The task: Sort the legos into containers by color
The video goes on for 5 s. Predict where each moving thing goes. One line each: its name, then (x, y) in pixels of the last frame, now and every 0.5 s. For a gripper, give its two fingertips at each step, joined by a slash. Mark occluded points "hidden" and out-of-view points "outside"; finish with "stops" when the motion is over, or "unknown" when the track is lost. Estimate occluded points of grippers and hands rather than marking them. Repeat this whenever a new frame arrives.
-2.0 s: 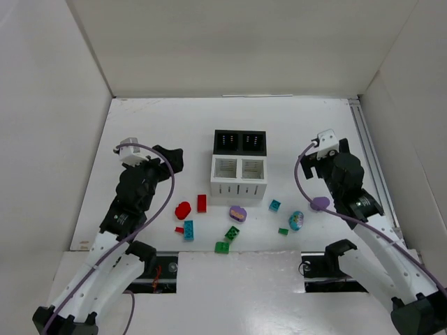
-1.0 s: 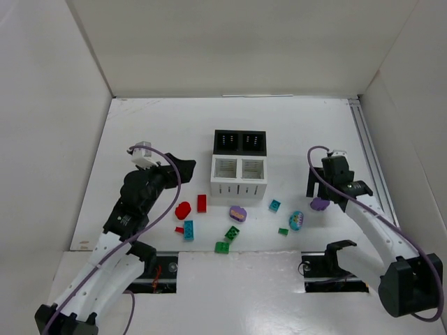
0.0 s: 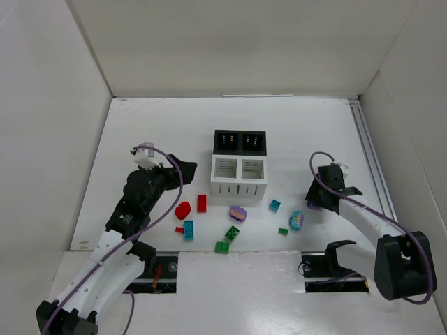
purple rounded lego with blue print: (316, 203) (314, 193) hidden hidden hidden (252, 176) stops
purple lego with orange print: (238, 214) (238, 214) (238, 214) (238, 214) (238, 214) (238, 214) (238, 214) (237, 214) (234, 213) (229, 207) (228, 199)
plain purple lego plate: (238, 211) (238, 211) (238, 211) (238, 211) (238, 211) (238, 211) (238, 211) (238, 211) hidden (228, 205) (227, 195)
robot's left gripper: (174, 167)/(195, 163) (176, 168)/(196, 164) (180, 174)/(199, 168) (180, 178)/(199, 171) (180, 178)/(199, 172) (180, 178)/(199, 172) (180, 179)/(199, 172) (180, 179)/(199, 172) (181, 180)/(199, 173) (201, 181)/(215, 185) (211, 186)/(219, 193)
robot's right gripper: (310, 197)/(323, 203) (299, 176)/(313, 174) (254, 164)/(265, 152) (249, 170)/(258, 157) (244, 175)/(255, 158) (247, 178)/(258, 157) (246, 225)/(251, 208) (236, 223)/(243, 206) (232, 218)/(234, 207) (230, 214)/(228, 200) (228, 202)/(225, 189)

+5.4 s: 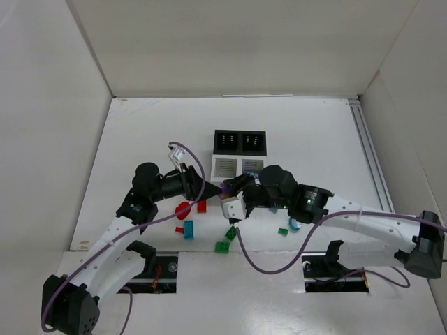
purple lego with orange print: (228, 192) (224, 190) (221, 185) (221, 183) (222, 183) (223, 186) (223, 186) (225, 181) (227, 173) stops
plain purple lego plate: (226, 188) (221, 186) (219, 182) (219, 180) (220, 181) (221, 182) (222, 183) (224, 177) (226, 168) stops
robot's left gripper: (214, 185)/(221, 189) (220, 184)/(222, 186) (221, 184)/(224, 191) (222, 185)/(224, 189) (221, 182)/(223, 187) (220, 181)/(223, 185) (221, 181)/(222, 183) (220, 177)/(222, 180) (219, 165)/(222, 170) (222, 167)/(223, 173) (220, 166)/(222, 173)
robot's right gripper: (225, 195)/(223, 183) (224, 193)/(220, 181) (222, 188)/(219, 175) (222, 185)/(219, 173) (222, 187)/(220, 174) (223, 189)/(220, 177) (223, 190)/(220, 177) (228, 191)/(227, 164) (246, 170)/(256, 143) (231, 191)/(225, 170) (228, 179)/(227, 166)

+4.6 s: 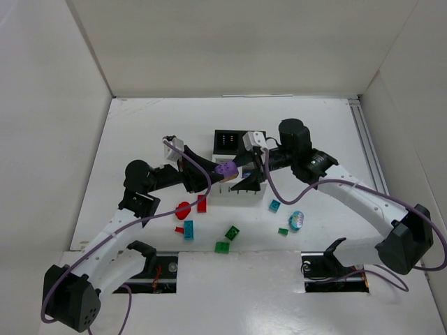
purple lego with orange print: (228, 172) (226, 171) (228, 172) (243, 176) (257, 167) hidden (254, 170) stops
plain purple lego plate: (226, 169) (224, 168) (220, 161) (209, 138) (199, 150) (205, 155) hidden hidden hidden hidden hidden
robot's left gripper: (221, 166)/(223, 173) (219, 166)/(221, 173) (216, 158)/(219, 164) (201, 137)/(206, 139) (192, 150)/(198, 150) (201, 154)/(207, 153) (244, 161)/(251, 162) (243, 164)/(254, 166) (228, 162)/(252, 167) (202, 180)/(226, 179) (199, 183)/(223, 181)
robot's right gripper: (230, 188)/(225, 169) (228, 178)/(226, 167) (227, 180)/(226, 171) (248, 170)/(251, 161) (261, 169)/(265, 161) (257, 172)/(267, 153) (301, 161)/(324, 146) (303, 172)/(324, 157) (297, 199)/(317, 186) (284, 216)/(301, 209) (282, 219)/(298, 217)

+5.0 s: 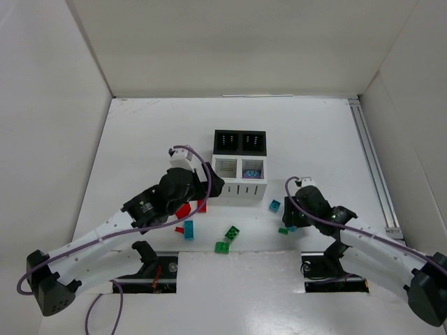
teal oval printed lego: (293, 221) (291, 223) hidden hidden hidden (223, 177) stops
long teal brick: (189, 230) (189, 230) (189, 230) (189, 230) (189, 230) (189, 230) (191, 229) hidden hidden hidden (227, 173)
robot's left gripper: (199, 183)/(223, 181) (199, 183)/(223, 181) (195, 180)/(219, 177) (186, 197)/(209, 186) (185, 217)/(206, 203) (183, 234)/(205, 220) (189, 236)/(204, 227) (208, 210)/(215, 207) (220, 166)/(228, 163) (217, 169)/(238, 164) (199, 179)/(224, 172)
robot's right gripper: (283, 219)/(297, 218) (282, 219)/(294, 218) (265, 179)/(277, 173) (220, 166)/(229, 156) (215, 168)/(232, 150) (249, 165)/(270, 148) (268, 171)/(290, 157) (277, 168)/(300, 155) (287, 181)/(310, 169) (282, 195)/(302, 181) (270, 204)/(285, 188)

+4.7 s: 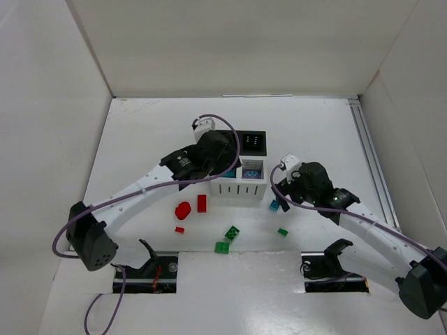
small square teal brick: (275, 205) hidden hidden hidden hidden hidden (221, 172) stops
robot's left gripper: (212, 167)/(238, 160) (192, 192)/(216, 184) (191, 198)/(213, 187) (189, 206)/(211, 195) (185, 217)/(204, 201) (189, 215)/(211, 204) (224, 225)/(249, 234) (227, 227)/(243, 235) (238, 222)/(245, 225) (238, 137)/(245, 138) (247, 137)/(254, 139)
robot's right gripper: (276, 199)/(294, 184) (269, 204)/(281, 191) (270, 205)/(276, 200) (267, 170)/(273, 163) (223, 169)/(226, 161) (227, 172)/(238, 149) (277, 176)/(297, 158) (291, 181)/(313, 164) (296, 186)/(318, 171) (294, 202)/(315, 190) (288, 213)/(308, 201)

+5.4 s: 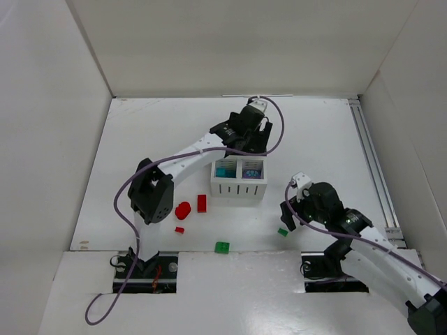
square green brick: (222, 247) (222, 247) (222, 247) (222, 247) hidden hidden hidden hidden hidden (270, 233) (270, 233)
robot's left gripper: (239, 137)/(261, 144) (224, 156)/(250, 163) (199, 192)/(224, 192) (201, 203)/(225, 202) (202, 214)/(225, 213) (214, 237)/(235, 242) (221, 247)/(233, 251) (225, 238)/(237, 241) (239, 150)/(251, 150) (244, 144)/(259, 147) (255, 191)/(276, 208)
robot's right gripper: (281, 218)/(299, 205) (279, 234)/(289, 226) (279, 230)/(282, 228) (263, 174)/(265, 172) (245, 141)/(250, 135) (250, 149)/(266, 132) (269, 166)/(287, 150) (283, 169)/(305, 155) (306, 181)/(331, 172) (290, 192)/(310, 177) (303, 193)/(327, 184)

